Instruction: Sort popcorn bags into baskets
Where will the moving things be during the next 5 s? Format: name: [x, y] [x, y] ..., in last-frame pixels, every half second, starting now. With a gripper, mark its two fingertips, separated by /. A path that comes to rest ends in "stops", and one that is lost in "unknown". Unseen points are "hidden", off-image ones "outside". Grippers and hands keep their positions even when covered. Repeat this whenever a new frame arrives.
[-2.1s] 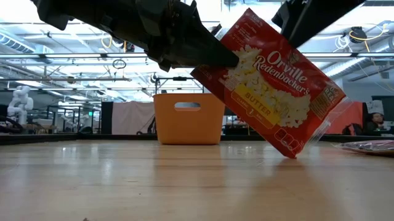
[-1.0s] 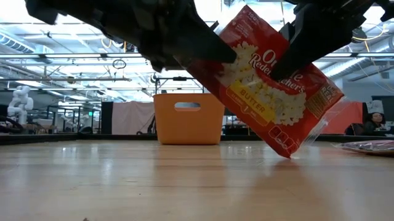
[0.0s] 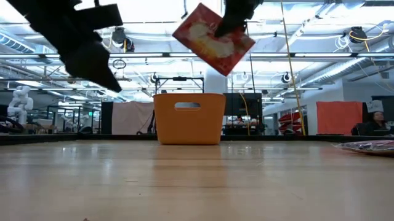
red popcorn bag: [214, 39] [204, 64] [200, 77] [198, 84] [197, 87] [197, 92] [194, 102] [191, 114] hidden hidden hidden
robot's left gripper: [118, 84]/[121, 89] [123, 102]/[125, 105] [140, 96]/[143, 98] [146, 95]/[149, 96] [148, 94]/[151, 95] [148, 93]/[151, 95] [148, 93]/[151, 95] [148, 93]/[151, 95] [148, 93]/[151, 95] [148, 93]/[151, 94] [155, 88]/[158, 88]
robot's right gripper: [217, 34]/[217, 34] [207, 60]/[207, 61] [206, 77]/[206, 77] [201, 82]/[201, 83] [202, 82]/[202, 82] [203, 91]/[203, 92] [197, 93]/[197, 95] [187, 95]/[187, 96] [181, 101]/[182, 101] [182, 123]/[183, 123] [179, 90]/[179, 91]

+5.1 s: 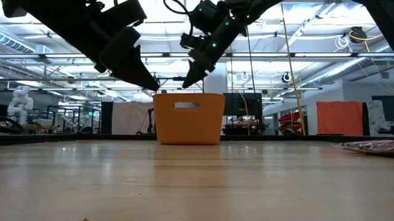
red popcorn bag: hidden hidden hidden hidden hidden hidden hidden hidden hidden [1, 160] [30, 130]
orange plastic basket: [188, 118] [188, 118] [188, 118] [189, 118] [197, 117] [203, 118] stops
robot's left gripper: [155, 87]/[159, 88] [156, 88]/[159, 89] [163, 90]/[167, 91] [189, 106]/[192, 108] [199, 106]/[202, 107] [206, 70]/[210, 68] [135, 88]/[135, 87] outside outside outside [8, 123]/[7, 123]
robot's right gripper: [184, 89]/[184, 89] [203, 116]/[204, 116] [200, 107]/[201, 107] [226, 64]/[227, 64] [264, 92]/[265, 92] [273, 75]/[272, 76] [254, 88]/[255, 88] [249, 86]/[249, 87] [251, 84]/[250, 85] [253, 82]/[252, 83] [249, 71]/[249, 73]

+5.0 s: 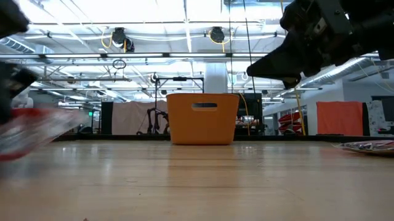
red popcorn bag: [30, 130] [105, 29] [140, 5] hidden hidden hidden hidden hidden hidden hidden hidden
robot's left gripper: [8, 123]/[7, 123] outside outside outside outside outside outside outside outside outside outside
robot's right gripper: [249, 71]/[249, 73] [246, 62]/[245, 64] [250, 9]/[244, 22] outside/[211, 22] outside outside outside outside outside outside outside

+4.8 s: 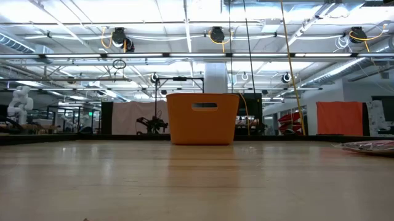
red popcorn bag: hidden hidden [210, 1] [185, 0] hidden hidden hidden hidden hidden hidden hidden
robot's left gripper: outside outside outside outside [150, 8]/outside [163, 2]/outside outside outside outside outside outside
robot's right gripper: outside outside [228, 7]/[228, 7] outside outside outside [200, 0]/outside [200, 1]/[200, 0] outside [207, 9]/outside [231, 22]/[240, 16]

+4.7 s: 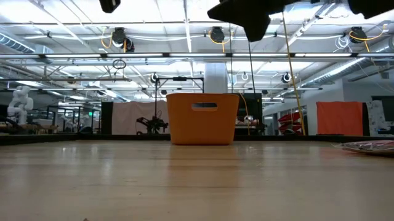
red popcorn bag: hidden hidden [185, 36] [198, 63] [194, 75] [197, 93] [201, 110] hidden hidden hidden hidden
robot's left gripper: outside [160, 10]/[160, 7] [186, 30]/[186, 29] [199, 58]/[199, 58] [195, 72]/[194, 72] [198, 90]/[198, 90] [197, 100]/[195, 100] [195, 102]/[195, 103] [203, 109]/[203, 109] [195, 122]/[195, 122] [205, 98]/[205, 98]
robot's right gripper: [211, 13]/[221, 0] [251, 19]/[253, 22] [290, 33]/[280, 42] [292, 43]/[282, 51] [292, 47]/[283, 54] [292, 47]/[283, 55] [292, 47]/[283, 55] [292, 47]/[283, 55] [292, 47]/[283, 55] [293, 50]/[283, 57] [293, 51]/[283, 59]

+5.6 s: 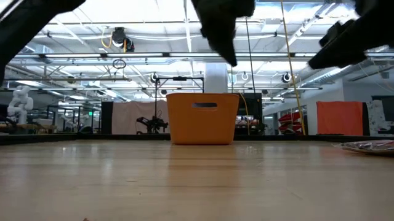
red popcorn bag: [372, 147] [372, 147] [372, 147] [372, 147] [372, 147] [370, 147] [367, 148] [366, 148] [363, 148] [355, 149] [355, 149]
robot's left gripper: [232, 66]/[232, 66] [266, 32]/[266, 31] [260, 91]/[261, 91] [260, 19]/[260, 18] [256, 23]/[258, 18] [258, 23]/[261, 18] [258, 27]/[261, 22] [258, 27]/[261, 22] [258, 28]/[261, 23] [258, 30]/[260, 26] [251, 47]/[253, 43]
robot's right gripper: [324, 54]/[310, 65] outside/[377, 64] outside outside outside outside outside outside outside [369, 106]/[369, 106] outside

